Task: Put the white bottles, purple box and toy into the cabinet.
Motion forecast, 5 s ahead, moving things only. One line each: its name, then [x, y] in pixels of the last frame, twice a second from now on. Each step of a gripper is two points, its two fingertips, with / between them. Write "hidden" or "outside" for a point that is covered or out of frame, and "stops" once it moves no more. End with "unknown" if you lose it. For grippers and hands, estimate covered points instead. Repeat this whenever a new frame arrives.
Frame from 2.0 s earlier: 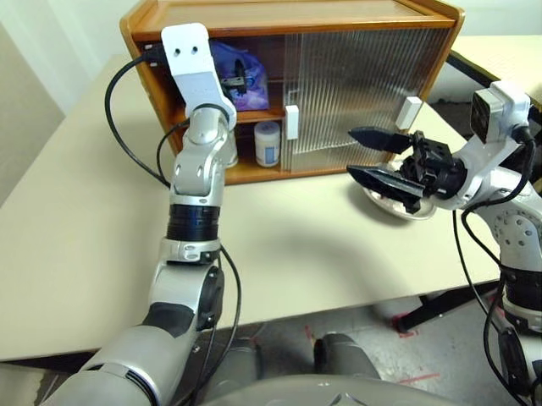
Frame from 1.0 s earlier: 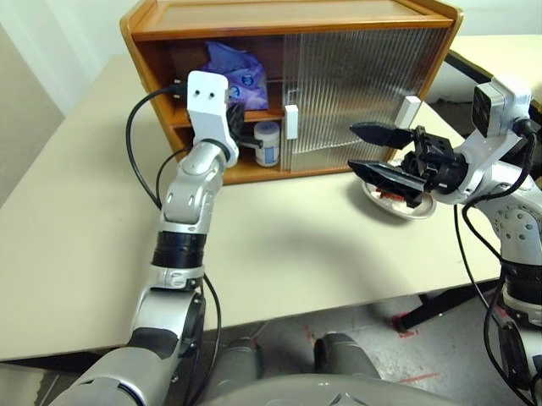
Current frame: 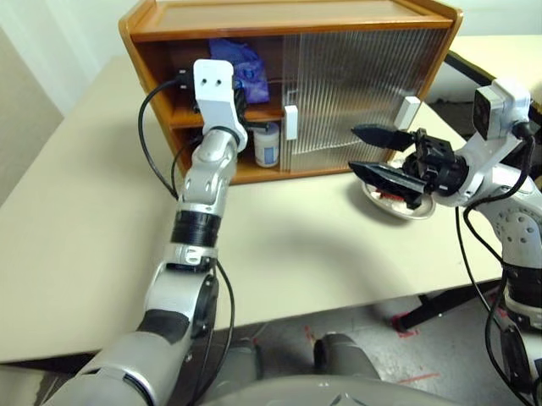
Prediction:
purple tissue pack: [237, 72] [239, 72] [236, 73] [234, 74] [233, 74] [232, 74] [230, 74] [231, 75] [230, 75] [236, 74] [248, 72]
ribbed glass sliding door: [346, 102] [347, 102] [345, 102] [343, 102] [338, 103] [331, 103] [324, 104] [295, 107] [252, 111] [231, 111] [244, 107]
cracked ribbed glass sliding door: [354, 101] [356, 101] [353, 101] [351, 101] [350, 101] [348, 101] [347, 101] [347, 102] [341, 103] [349, 103] [362, 105]
steel bowl: [399, 195] [399, 195] [398, 195] [396, 194] [396, 193] [395, 193] [394, 193] [393, 193] [389, 191] [395, 195] [405, 200]
left gripper: [229, 79]/[237, 79] [302, 108]/[308, 109] [305, 112]/[311, 112] [308, 115]/[314, 116] [295, 114]/[301, 115] [287, 115]/[293, 116] [279, 116]/[285, 117] [247, 115]/[253, 115] [205, 118]/[211, 118] [181, 118]/[187, 118] [255, 120]/[261, 122]
right gripper: [348, 163]/[351, 129] [351, 163]/[352, 129] [352, 166]/[354, 132] [353, 169]/[356, 134] [353, 168]/[356, 134] [354, 168]/[356, 133] [354, 167]/[356, 133] [353, 167]/[354, 133] [347, 166]/[348, 131] [341, 164]/[340, 129] [340, 163]/[338, 129]

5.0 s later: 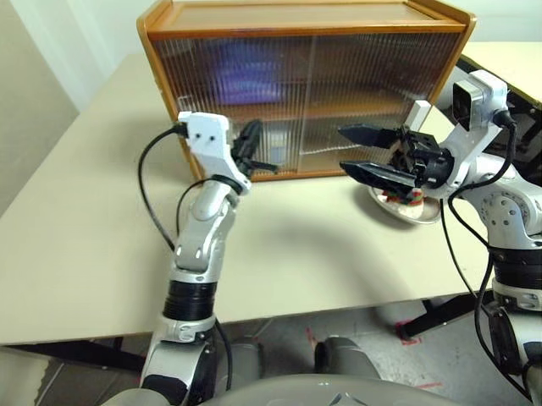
purple tissue pack: [248, 72] [239, 72] [229, 75] [228, 75] [227, 75] [222, 76] stops
ribbed glass sliding door: [244, 107] [235, 108] [225, 111] [223, 111] [222, 111] [218, 112] [216, 112] [215, 112] [215, 112] [211, 113] [215, 111]
cracked ribbed glass sliding door: [362, 105] [356, 103] [347, 102] [344, 101] [343, 101] [333, 101] [303, 104] [268, 107] [232, 109] [227, 110] [234, 108]
white plush toy with green hat: [406, 186] [402, 183] [396, 182] [393, 180] [392, 180] [389, 178] [389, 178] [390, 178] [390, 178] [386, 177] [392, 179]
steel bowl: [405, 200] [400, 197] [394, 195] [391, 193] [391, 193] [388, 191] [388, 191] [388, 192] [388, 192] [385, 191] [391, 193]
left gripper: [255, 120]/[261, 122] [267, 101]/[299, 120] [240, 112]/[263, 141] [233, 119]/[257, 148] [237, 120]/[261, 148] [241, 121]/[265, 149] [241, 120]/[266, 149] [243, 120]/[268, 148] [243, 119]/[268, 146] [244, 119]/[269, 146] [254, 118]/[278, 145]
right gripper: [340, 163]/[338, 129] [350, 156]/[355, 126] [386, 143]/[401, 125] [411, 126]/[418, 123] [404, 124]/[409, 122] [390, 120]/[394, 116] [360, 110]/[363, 106] [328, 113]/[331, 108] [297, 124]/[300, 119] [293, 124]/[296, 119] [344, 125]/[348, 120]

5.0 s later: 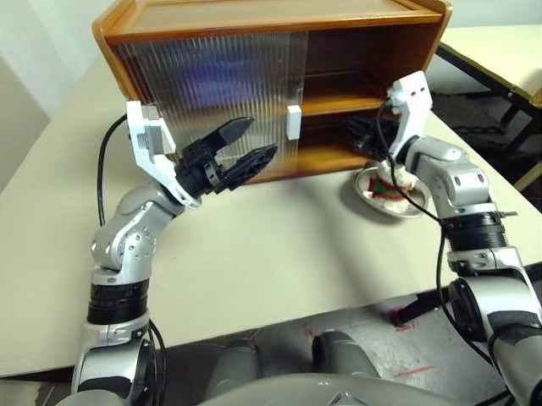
purple tissue pack: [219, 76] [214, 77] [210, 78] stops
ribbed glass sliding door: [215, 111] [210, 113] [206, 114] stops
cracked ribbed glass sliding door: [234, 108] [228, 110] [223, 112] [218, 113] stops
white plush toy with green hat: [392, 179] [387, 178] [383, 177] [379, 176] [379, 176] [379, 177] [382, 168] [388, 127] [376, 92] [362, 69] [338, 69]
steel bowl: [391, 193] [386, 191] [382, 189] stops
right gripper: [344, 125]/[348, 120] [363, 140]/[378, 131] [375, 156]/[397, 149] [387, 172]/[417, 166] [382, 176]/[408, 171] [381, 177]/[402, 175] [389, 168]/[399, 168] [397, 126]/[407, 125] [386, 90]/[396, 89] [371, 65]/[380, 64] [346, 61]/[356, 58]

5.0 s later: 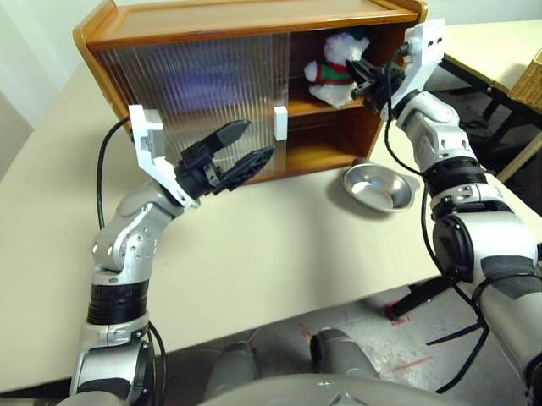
white plush toy with green hat: [338, 69] [330, 69] [325, 66] [327, 70] [332, 75] stops
left gripper: [251, 122]/[274, 148] [250, 123]/[274, 151] [248, 123]/[273, 151] [251, 127]/[276, 154] [257, 128]/[281, 155] [261, 126]/[285, 154] [260, 126]/[284, 153] [255, 124]/[279, 151] stops
right gripper: [346, 61]/[356, 58] [338, 62]/[347, 58] [325, 69]/[351, 58] [324, 77]/[358, 57] [347, 97]/[376, 81] [409, 126]/[432, 121] [448, 160]/[461, 137] [437, 185]/[455, 161] [426, 193]/[441, 169] [421, 193]/[432, 171] [420, 189]/[426, 174]

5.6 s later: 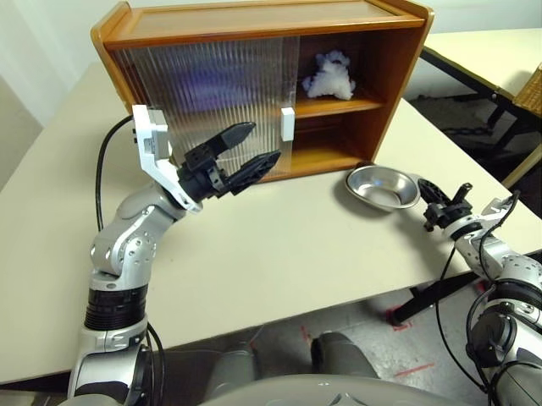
purple tissue pack: [215, 79] [214, 78] [213, 77] [218, 76] [228, 74] [242, 72] [252, 70] [254, 70] [254, 70] [248, 71] [235, 72]
ribbed glass sliding door: [211, 114] [209, 114] [209, 113] [213, 112] [223, 110] [236, 107] [247, 106] [249, 106] [249, 106] [243, 106] [230, 108]
cracked ribbed glass sliding door: [227, 113] [226, 112] [225, 111] [230, 110] [240, 108] [253, 106] [263, 105] [265, 105] [265, 105] [259, 106] [246, 107]
white plush toy with green hat: [329, 77] [329, 76] [329, 76] [334, 76] [345, 76] [358, 78] [369, 79] [372, 79] [371, 79] [365, 79] [351, 77]
steel bowl: [383, 187] [379, 181] [368, 169] [348, 153] [337, 143] [337, 138] [341, 142] [343, 145] [343, 145] [339, 144] [327, 142]
left gripper: [256, 124]/[281, 151] [256, 124]/[281, 151] [256, 124]/[281, 151] [251, 123]/[277, 151] [241, 124]/[268, 152] [231, 127]/[260, 154] [226, 127]/[256, 154] [225, 125]/[255, 152] [229, 123]/[260, 150] [239, 120]/[268, 148] [243, 119]/[271, 147]
right gripper: [418, 184]/[419, 178] [416, 178]/[417, 172] [405, 166]/[406, 160] [382, 150]/[384, 144] [368, 140]/[371, 134] [366, 140]/[369, 134] [368, 143]/[371, 138] [367, 150]/[375, 138] [368, 159]/[381, 135] [365, 160]/[380, 138] [340, 154]/[360, 145]

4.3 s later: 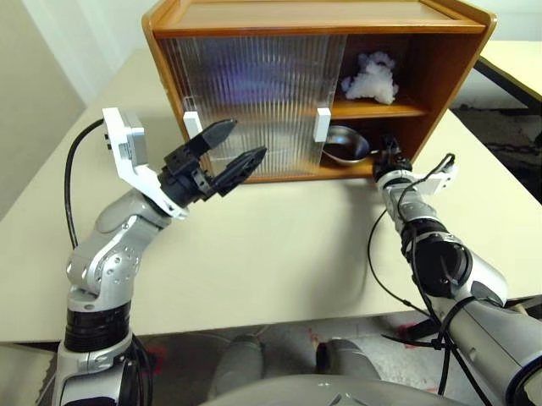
purple tissue pack: [253, 70] [240, 72] [229, 73] [231, 73] stops
ribbed glass sliding door: [248, 106] [235, 107] [224, 109] [226, 109] stops
cracked ribbed glass sliding door: [264, 105] [252, 106] [241, 107] [243, 107] [245, 107] [275, 105] [313, 104] [345, 101] [353, 101] stops
white plush toy with green hat: [371, 79] [357, 77] [345, 75] stops
steel bowl: [343, 145] [332, 143] [323, 142] stops
left gripper: [237, 120]/[267, 148] [241, 120]/[270, 147] [243, 119]/[271, 147] [241, 119]/[269, 148] [239, 119]/[267, 148] [239, 119]/[266, 147] [241, 118]/[268, 147] [242, 118]/[269, 147] [240, 124]/[267, 150] [217, 156]/[245, 175] [158, 219]/[198, 218]
right gripper: [374, 162]/[388, 135] [350, 157]/[368, 142] [321, 151]/[345, 140] [307, 138]/[322, 132] [293, 126]/[299, 123] [316, 116]/[322, 115] [350, 114]/[356, 113] [382, 111]/[388, 110] [383, 116]/[395, 113] [365, 147]/[402, 136] [379, 206]/[415, 196]

